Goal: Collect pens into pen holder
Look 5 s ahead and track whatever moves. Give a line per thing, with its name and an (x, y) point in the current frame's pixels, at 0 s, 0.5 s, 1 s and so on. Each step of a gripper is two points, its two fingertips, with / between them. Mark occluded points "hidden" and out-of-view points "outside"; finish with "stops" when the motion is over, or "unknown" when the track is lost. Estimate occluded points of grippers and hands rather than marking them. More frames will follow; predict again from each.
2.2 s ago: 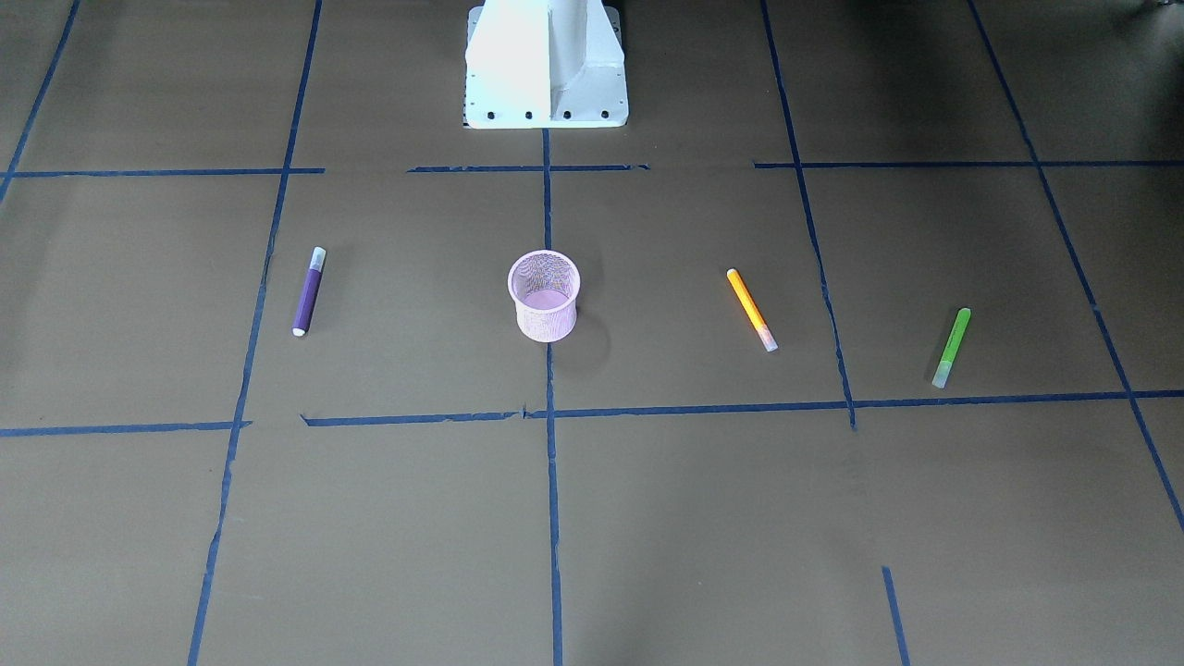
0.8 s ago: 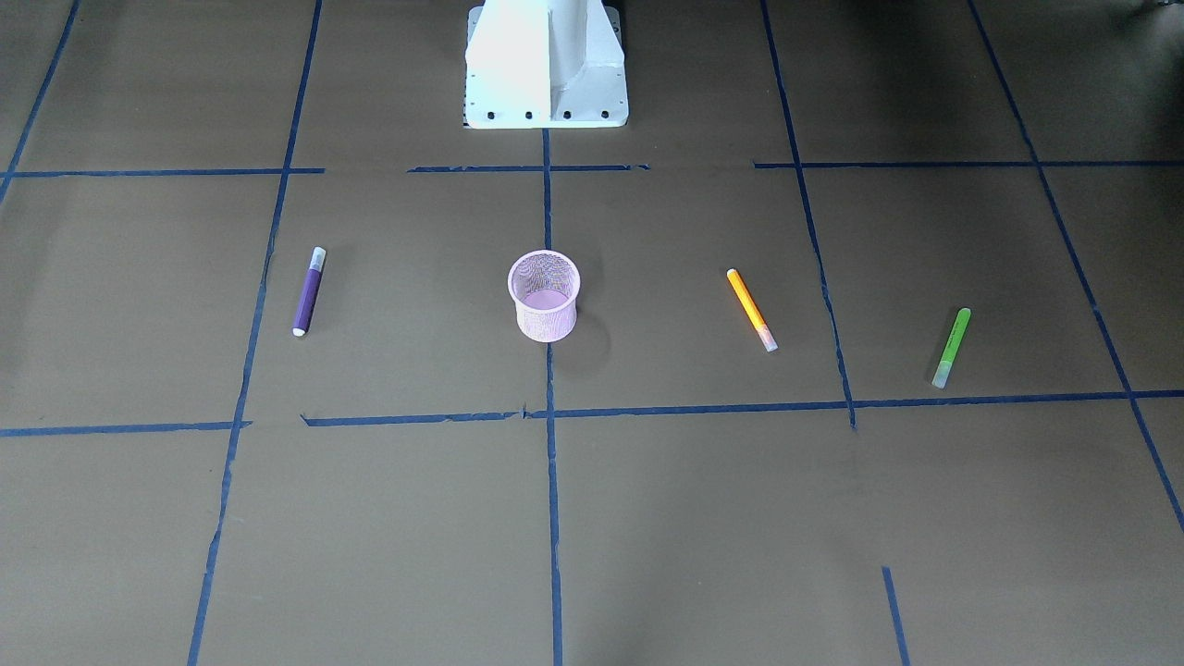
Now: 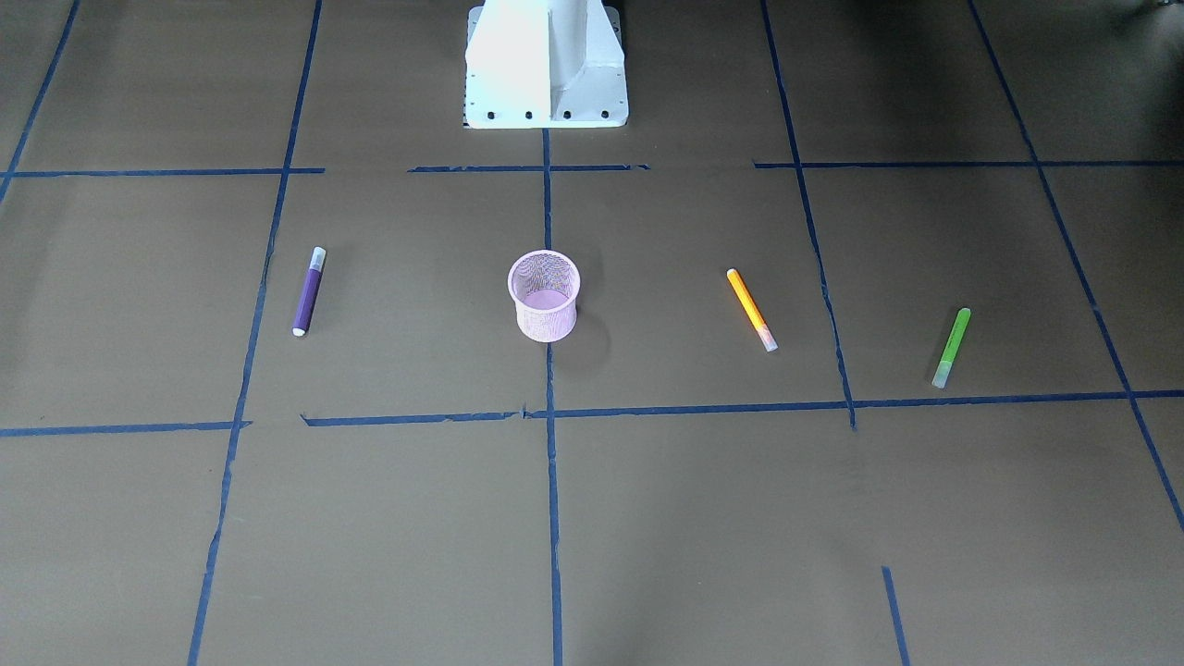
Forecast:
green pen: (951, 348) (951, 348) (951, 348) (951, 348) (951, 348) (951, 348) (951, 348) (951, 349) (953, 351) (954, 354) (912, 368)
robot's left gripper: outside outside/(1138, 259) (1113, 303)/(1047, 279) (1039, 338)/(974, 319) (1009, 365)/(945, 347) (990, 369)/(929, 349) (971, 365)/(912, 345) (962, 365)/(913, 348) (950, 361)/(926, 353) (953, 367)/(942, 363) (941, 383)/(929, 377)

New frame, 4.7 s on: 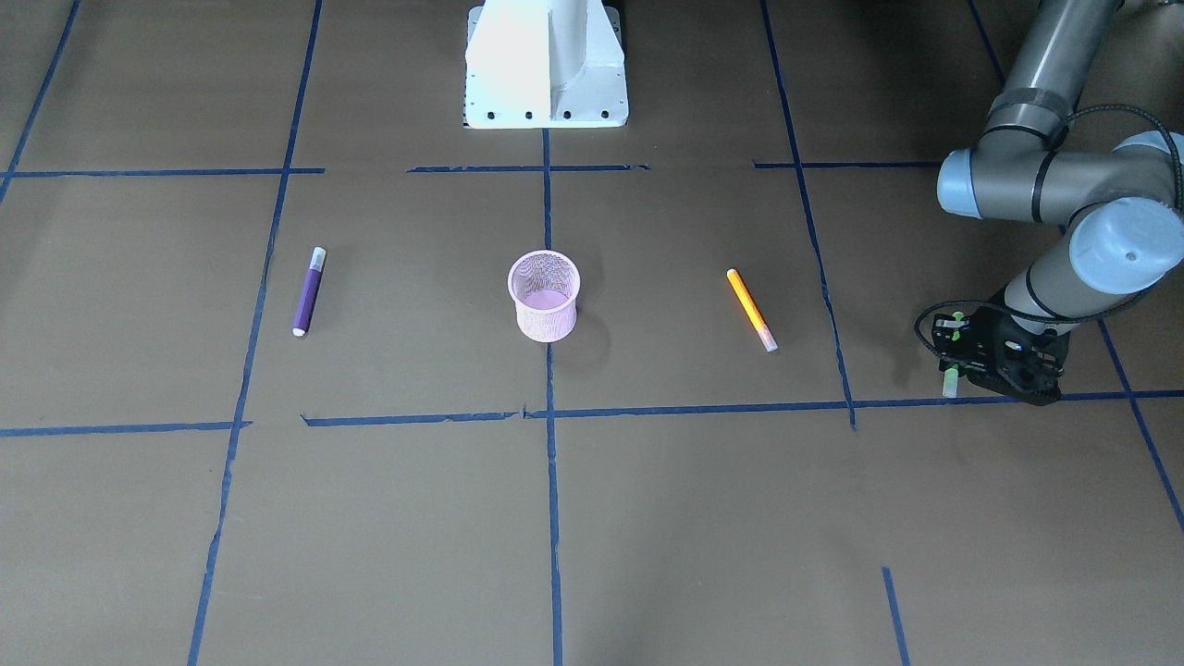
green pen: (955, 355) (887, 376) (804, 373) (690, 319) (576, 266) (562, 274) (550, 283) (547, 289) stops
robot's left gripper: (953, 369)/(941, 365) (931, 401)/(917, 395) (797, 388)/(783, 379) (649, 316)/(637, 305) (573, 273)/(562, 263) (543, 273)/(533, 263) (539, 291)/(529, 282) (546, 295)/(531, 281) (562, 300)/(515, 258) (599, 308)/(535, 263) (699, 309)/(628, 268)

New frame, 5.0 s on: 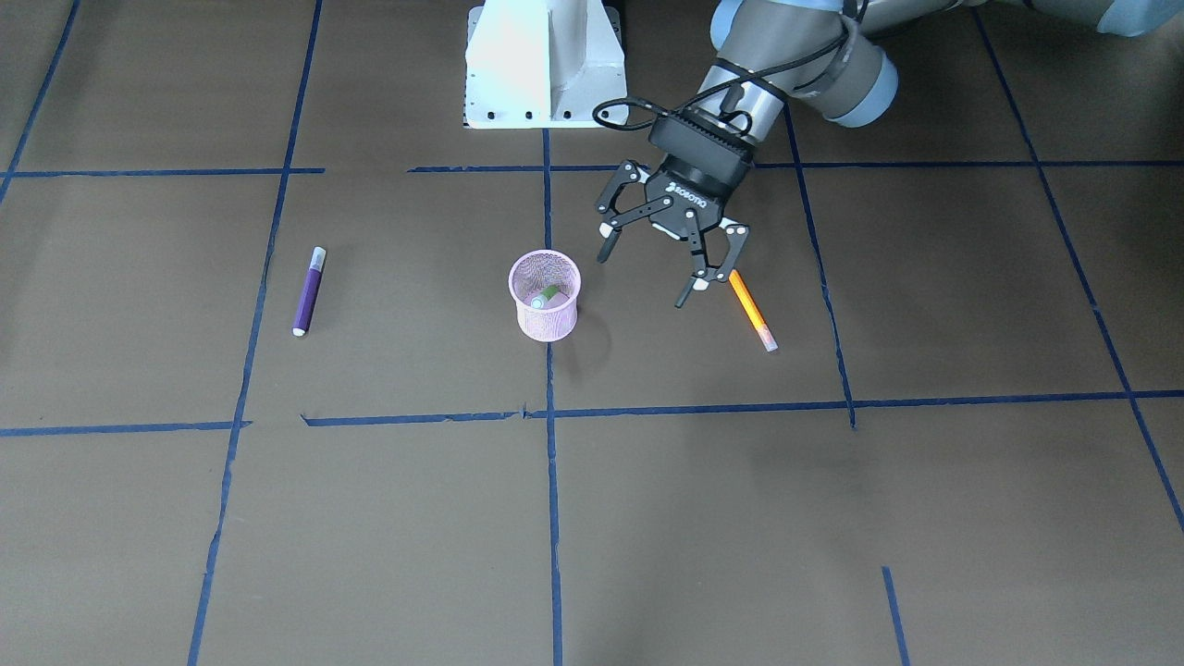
robot's left gripper: (705, 309)/(634, 269) (809, 310)/(738, 270) (827, 310)/(756, 271) (829, 311)/(759, 272) (831, 311)/(761, 272) (836, 311)/(766, 273) (837, 311)/(767, 273) (837, 311)/(767, 273) (851, 309)/(782, 277) (882, 304)/(812, 287) (872, 296)/(804, 294)
robot's right gripper: outside outside outside outside outside outside outside outside outside outside (189, 377)/(173, 387)

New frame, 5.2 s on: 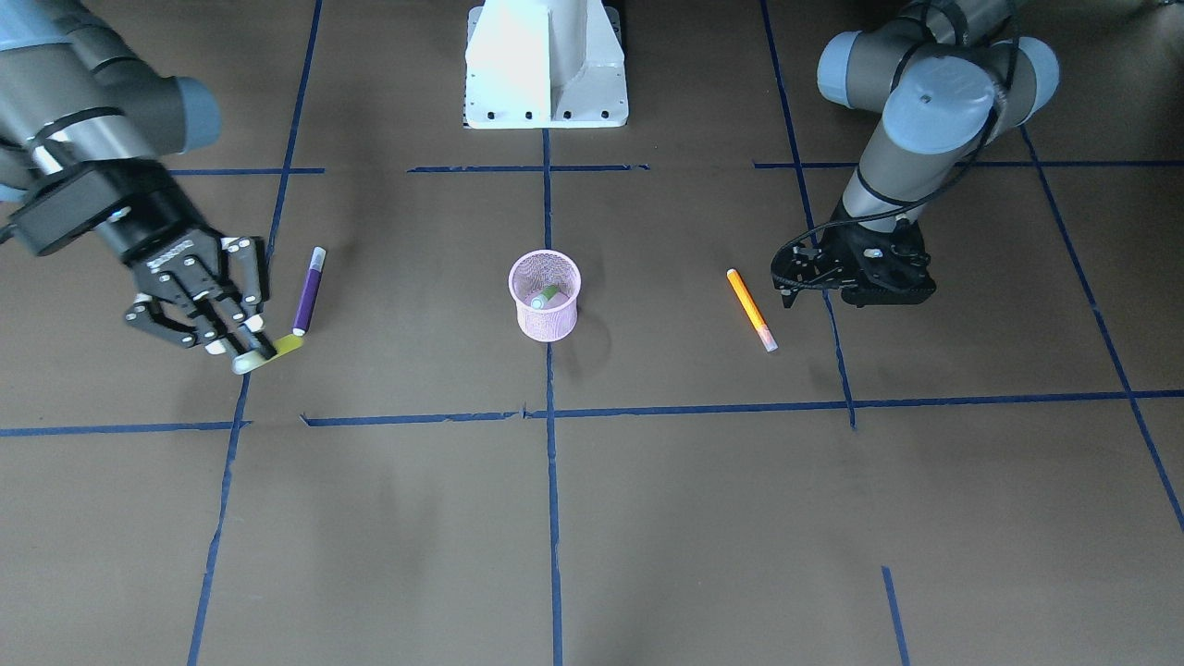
yellow pen: (268, 353) (441, 309) (508, 290) (535, 285) (541, 288) (543, 292) stops
robot's left gripper: (855, 302)/(790, 302) (828, 313)/(763, 314) (826, 316)/(762, 317) (825, 316)/(761, 317) (825, 316)/(761, 317) (823, 316)/(759, 317) (807, 312)/(745, 317) (794, 305)/(735, 316) (787, 313)/(729, 326) (784, 322)/(732, 333) (789, 327)/(738, 338)
robot's right gripper: (271, 358)/(255, 368) (467, 298)/(452, 307) (532, 271)/(518, 279) (542, 271)/(529, 278) (550, 279)/(533, 288) (569, 256)/(509, 288) (551, 258)/(480, 293) (449, 281)/(370, 304) (415, 279)/(333, 299) stops

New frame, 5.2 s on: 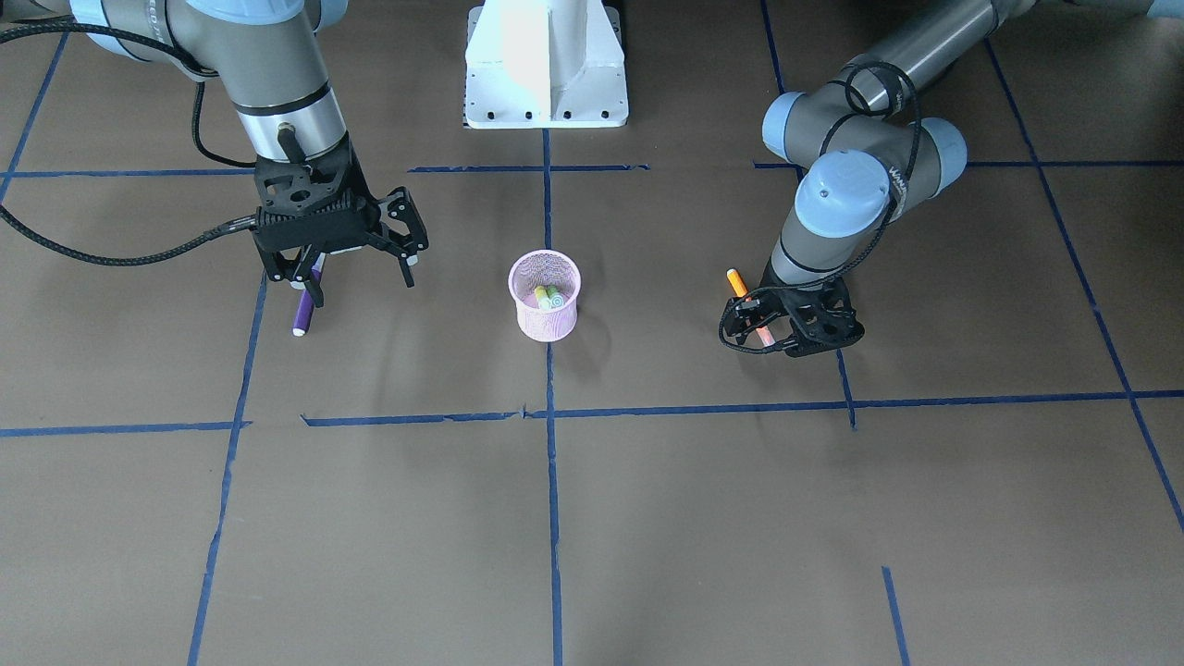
orange pen: (751, 309) (751, 309) (751, 309) (749, 309) (741, 308) (719, 304) (663, 294) (606, 282) (561, 272) (550, 277) (539, 283)
robot's left gripper: (790, 328)/(739, 339) (782, 329)/(739, 338) (772, 328)/(742, 335) (763, 331)/(752, 333) (755, 325)/(745, 327) (734, 321)/(722, 320) (685, 309)/(671, 303) (599, 290)/(587, 281) (563, 271)/(552, 262) (546, 290)/(535, 282) (558, 300)/(517, 268)
robot's right gripper: (407, 281)/(325, 300) (406, 282)/(324, 301) (405, 284)/(322, 302) (404, 284)/(321, 303) (400, 284)/(317, 303) (355, 292)/(270, 302) (284, 289)/(200, 292) (238, 286)/(158, 287) (226, 282)/(147, 284) stops

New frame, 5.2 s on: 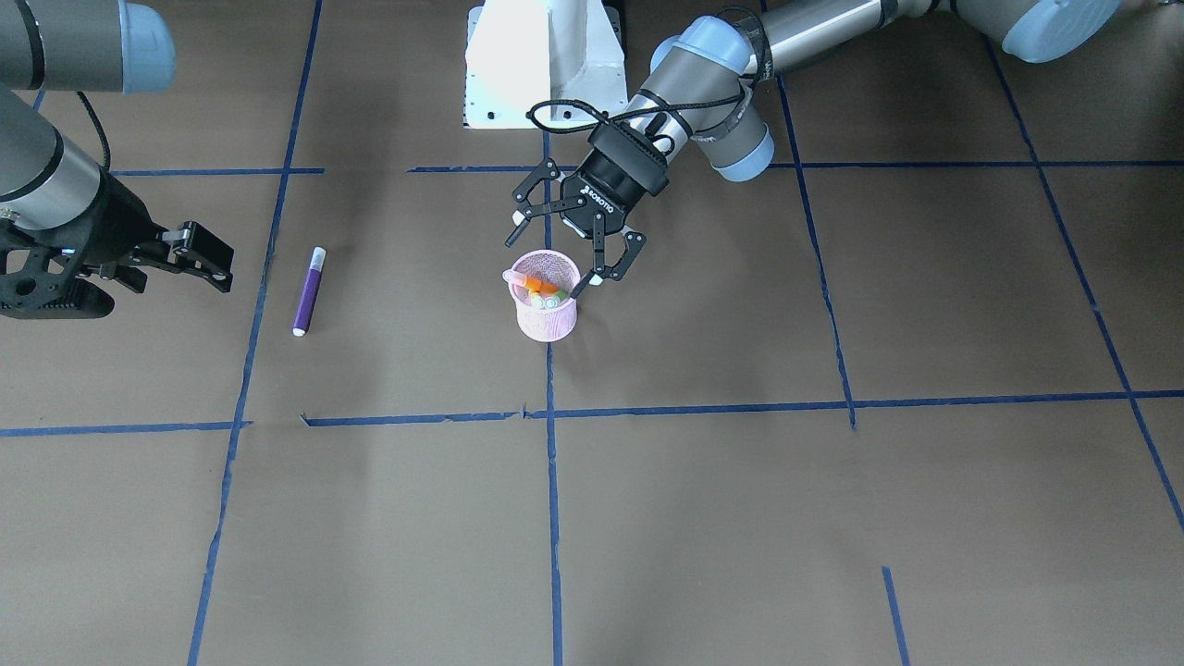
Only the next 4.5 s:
purple pen: (309, 292) (309, 292) (309, 292) (309, 292) (309, 292) (309, 292) (308, 291) (317, 282) (349, 256) (380, 230)
robot's left gripper: (566, 296)/(509, 251) (578, 296)/(516, 244) (722, 350)/(654, 300) (896, 364)/(825, 314) (943, 362)/(872, 313) (946, 362)/(875, 313) (952, 357)/(882, 309) (955, 356)/(886, 307) (968, 359)/(897, 311) (1010, 370)/(934, 327)
robot's right gripper: (226, 283)/(147, 285) (243, 284)/(165, 286) (284, 298)/(211, 301) (321, 319)/(255, 318) (330, 318)/(265, 318) (336, 314)/(272, 314) (325, 317)/(283, 316) (313, 316)/(301, 316) (329, 301)/(317, 302) (370, 254)/(355, 259)

